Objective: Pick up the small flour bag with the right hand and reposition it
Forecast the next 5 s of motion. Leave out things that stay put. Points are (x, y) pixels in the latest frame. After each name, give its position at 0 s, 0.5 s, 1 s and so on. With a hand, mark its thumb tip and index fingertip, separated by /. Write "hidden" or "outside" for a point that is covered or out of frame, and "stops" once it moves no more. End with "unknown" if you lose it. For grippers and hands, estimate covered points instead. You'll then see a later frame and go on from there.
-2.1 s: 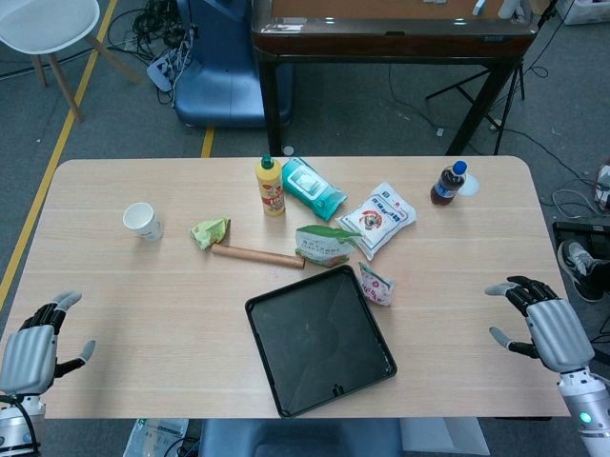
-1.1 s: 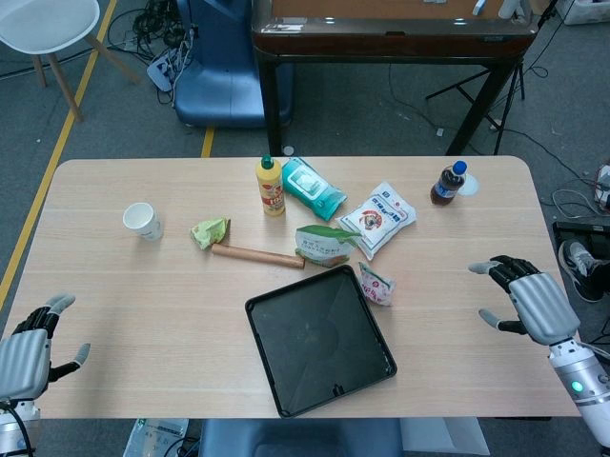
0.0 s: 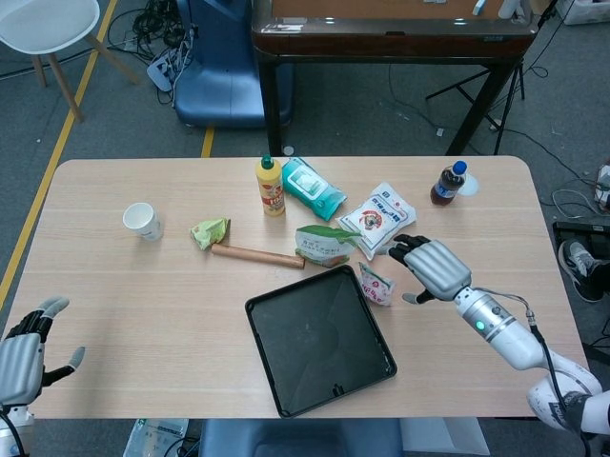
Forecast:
small pink and white flour bag: (376, 286) (376, 286) (376, 286) (376, 286) (376, 284) (378, 280) (384, 274) (373, 276) stops
left robot hand: (82, 348)/(68, 301) (82, 349)/(68, 302) (79, 353)/(63, 306) (77, 354)/(62, 308) (76, 355)/(59, 308) (76, 355)/(59, 307) (78, 353)/(63, 307) (78, 353)/(63, 307) (75, 355)/(59, 308) stops
right robot hand: (404, 296)/(376, 251) (393, 296)/(375, 250) (394, 298)/(373, 253) (385, 298)/(357, 255) (379, 296)/(354, 262) (379, 290)/(367, 263) (384, 288)/(376, 255) (372, 297)/(362, 243) (383, 300)/(370, 244) (396, 291)/(377, 239) (383, 290)/(362, 240)

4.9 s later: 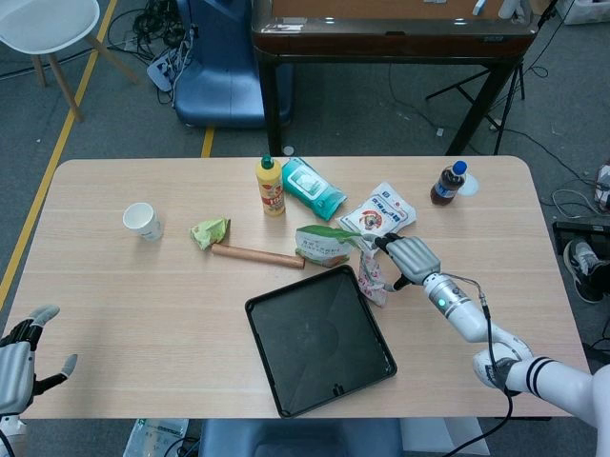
small pink and white flour bag: (372, 279) (375, 283) (389, 298) (408, 314) (419, 331) (424, 340) (422, 341) (409, 345) (406, 347) stops
left robot hand: (75, 356)/(58, 308) (77, 356)/(60, 309) (80, 356)/(64, 309) (83, 357)/(68, 309) (87, 357)/(74, 309) (91, 357)/(77, 308) (93, 357)/(80, 308) stops
right robot hand: (384, 288)/(363, 237) (383, 298)/(363, 253) (395, 311)/(382, 275) (413, 327)/(405, 293) (428, 344)/(420, 310) (437, 353)/(428, 320) (436, 355)/(426, 322) (424, 358)/(409, 321) (427, 360)/(411, 309) (425, 352)/(404, 297) (409, 356)/(383, 310)

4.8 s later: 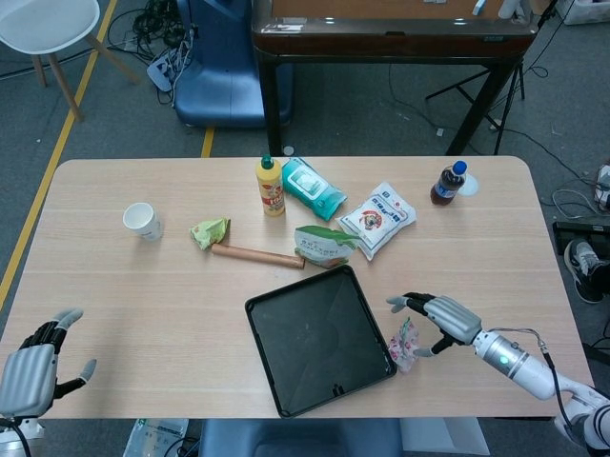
small pink and white flour bag: (404, 347) (399, 350) (408, 360) (410, 350) (410, 348) (409, 346) (408, 345) (403, 345) (400, 346) (403, 336) (394, 322)
right robot hand: (415, 352)/(387, 301) (400, 361)/(377, 324) (407, 360)/(404, 343) (412, 353)/(414, 342) (415, 356)/(414, 341) (418, 358)/(409, 331) (418, 362)/(403, 327) (411, 365)/(397, 326) (406, 359)/(394, 330) (409, 345)/(397, 323) (405, 330)/(392, 309)

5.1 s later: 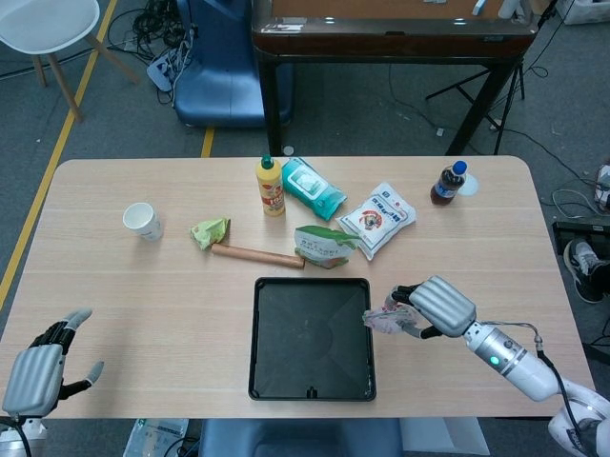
small pink and white flour bag: (390, 319) (380, 314) (374, 305) (371, 292) (372, 287) (384, 286) (391, 290) (396, 292) (402, 297) (396, 292) (396, 297)
right robot hand: (402, 327)/(388, 306) (394, 317)/(377, 301) (383, 304)/(366, 295) (376, 290)/(358, 288) (376, 284)/(357, 286) (386, 283)/(368, 285) (393, 287)/(375, 290) (397, 288)/(379, 292) (402, 293)/(385, 297) (397, 288)/(379, 290) (397, 293)/(379, 295)

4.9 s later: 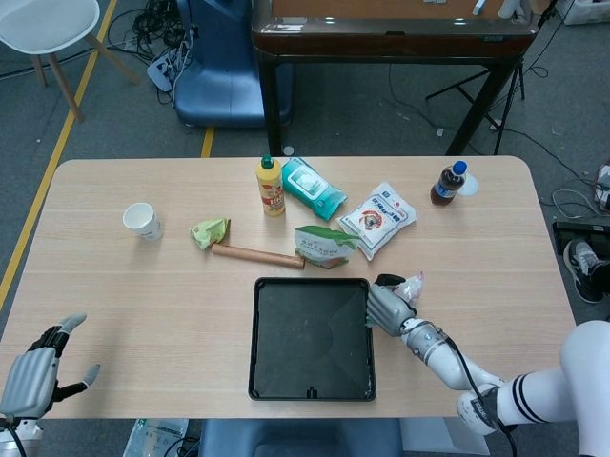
small pink and white flour bag: (398, 297) (389, 298) (371, 305) (387, 309) (405, 319) (409, 322) (409, 325) (404, 330) (403, 339) (400, 335) (397, 329)
left robot hand: (98, 366)/(86, 315) (97, 366)/(85, 315) (100, 364)/(88, 314) (105, 365)/(93, 314) (108, 365)/(95, 314) (109, 366)/(97, 315) (111, 367)/(100, 316) (112, 367)/(100, 316) (113, 367)/(102, 316) (115, 367)/(105, 316) (117, 367)/(107, 316)
right robot hand: (398, 292)/(380, 296) (391, 294)/(372, 292) (384, 309)/(367, 295) (400, 317)/(390, 298) (412, 326)/(407, 308) (414, 329)/(411, 311) (414, 332)/(412, 313) (410, 337)/(407, 317) (410, 347)/(405, 325) (409, 338)/(400, 315) (409, 326)/(396, 305)

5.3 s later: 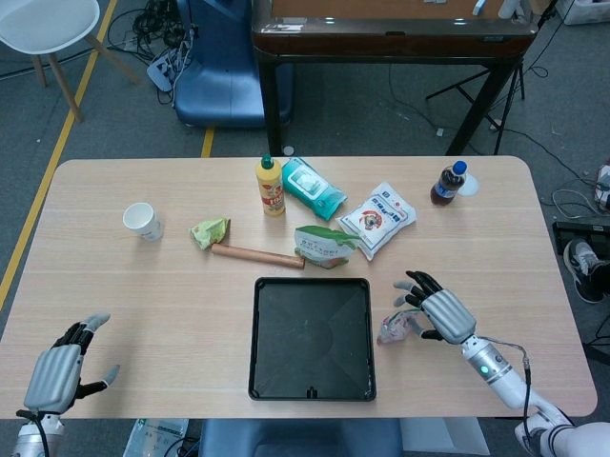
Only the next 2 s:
small pink and white flour bag: (396, 327) (387, 320) (384, 318) stops
left robot hand: (118, 367)/(110, 316) (120, 365)/(112, 315) (119, 365)/(110, 314) (115, 362)/(104, 311) (111, 354)/(99, 303)
right robot hand: (410, 321)/(396, 305) (399, 308)/(383, 289) (393, 300)/(377, 280) (410, 299)/(395, 275) (478, 303)/(467, 271)

